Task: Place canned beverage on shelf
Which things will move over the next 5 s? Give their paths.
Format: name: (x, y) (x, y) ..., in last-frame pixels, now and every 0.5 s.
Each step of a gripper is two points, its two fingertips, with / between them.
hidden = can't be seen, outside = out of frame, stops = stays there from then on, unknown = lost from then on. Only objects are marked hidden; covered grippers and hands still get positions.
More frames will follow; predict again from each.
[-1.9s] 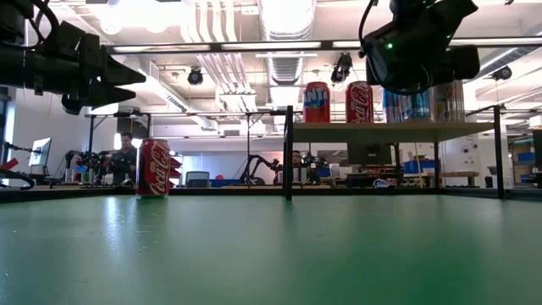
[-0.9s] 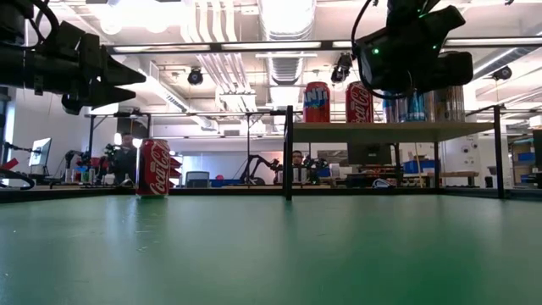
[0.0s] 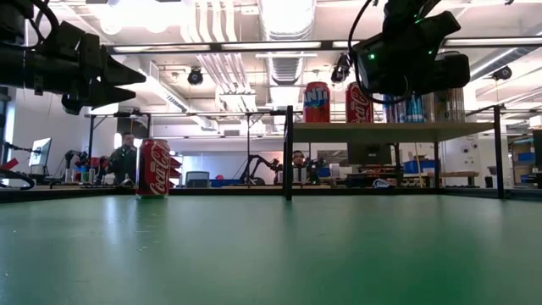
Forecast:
robot's right gripper: (392, 112)/(416, 112) (388, 115)/(422, 115) (386, 123)/(424, 123) (399, 134)/(443, 136) (419, 150)/(474, 154) (311, 170)/(362, 196) (263, 168)/(312, 190) (249, 160)/(297, 175) (325, 126)/(352, 137) (333, 153)/(341, 164) (334, 152)/(334, 162)

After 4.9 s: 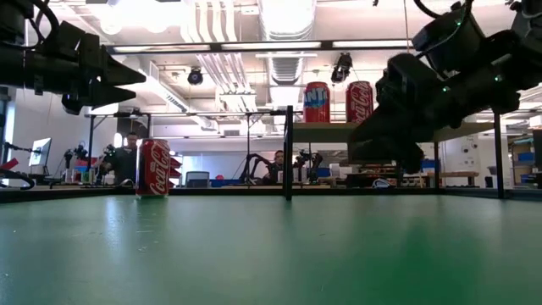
robot's left gripper: (133, 94)/(143, 83) (133, 94)/(143, 83) (133, 94)/(143, 83) (133, 94)/(143, 83) (133, 94)/(143, 83) (133, 94)/(143, 83) (130, 84)/(142, 78) (149, 106)/(159, 80) (142, 100)/(175, 92) (132, 103)/(166, 109) (128, 116)/(170, 124)
robot's right gripper: (334, 156)/(336, 170) (345, 109)/(336, 114) (404, 81)/(392, 87) (426, 94)/(415, 102) (432, 105)/(420, 110) stops

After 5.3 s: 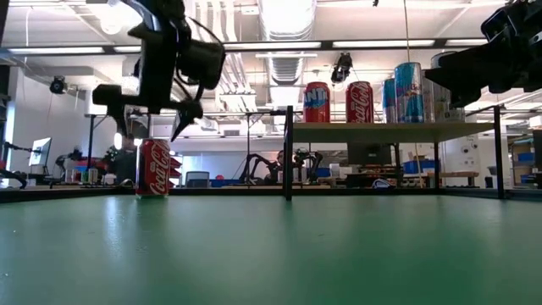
red Coca-Cola can: (153, 168) (154, 168) (164, 158) (206, 110) (257, 78) (291, 59) (314, 59) (319, 76) (318, 90) stops
robot's left gripper: (128, 135)/(169, 140) (131, 156)/(169, 162) (147, 155)/(174, 160) (185, 95)/(213, 98) (238, 65)/(268, 66) (273, 49)/(301, 46) (297, 55)/(323, 53) (305, 71)/(328, 72) (302, 84)/(325, 84) stops

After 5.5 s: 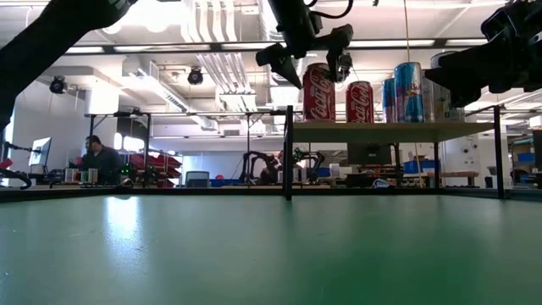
red Coca-Cola can: (319, 92) (319, 92) (321, 92) (332, 91) (348, 91) (362, 90) (370, 88) (371, 91) stops
robot's left gripper: (299, 87)/(331, 82) (296, 82)/(333, 78) (302, 98)/(331, 97) (314, 97)/(341, 93) (334, 91)/(361, 87) (346, 86)/(373, 83) (355, 87)/(380, 84) (356, 92)/(380, 88) (354, 96)/(378, 91) (356, 98)/(379, 93) (356, 101)/(378, 96)

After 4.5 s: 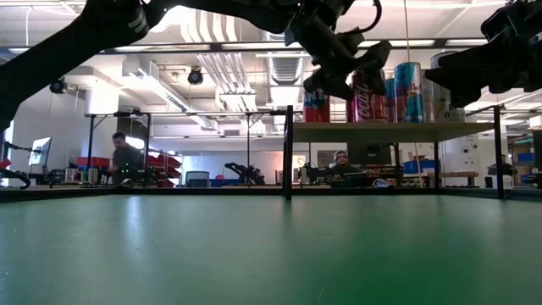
robot's left gripper: (356, 98)/(379, 93) (356, 101)/(378, 96) (351, 104)/(382, 96) (339, 110)/(372, 102) (328, 110)/(362, 102) (259, 93)/(296, 87) (189, 76)/(223, 76) (32, 77)/(90, 90) outside outside outside

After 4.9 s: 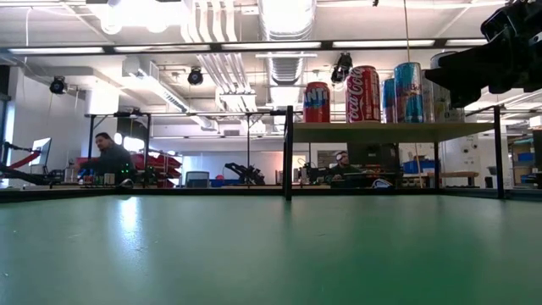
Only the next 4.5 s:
orange Fanta can: hidden hidden hidden hidden hidden (233, 156) (236, 158) (240, 160) (247, 162) (253, 162)
robot's left gripper: outside outside outside outside (115, 131)/(173, 136) (203, 150)/(242, 149) (214, 155)/(245, 155) (212, 156)/(252, 154) (222, 142)/(270, 131) (173, 94)/(224, 86)

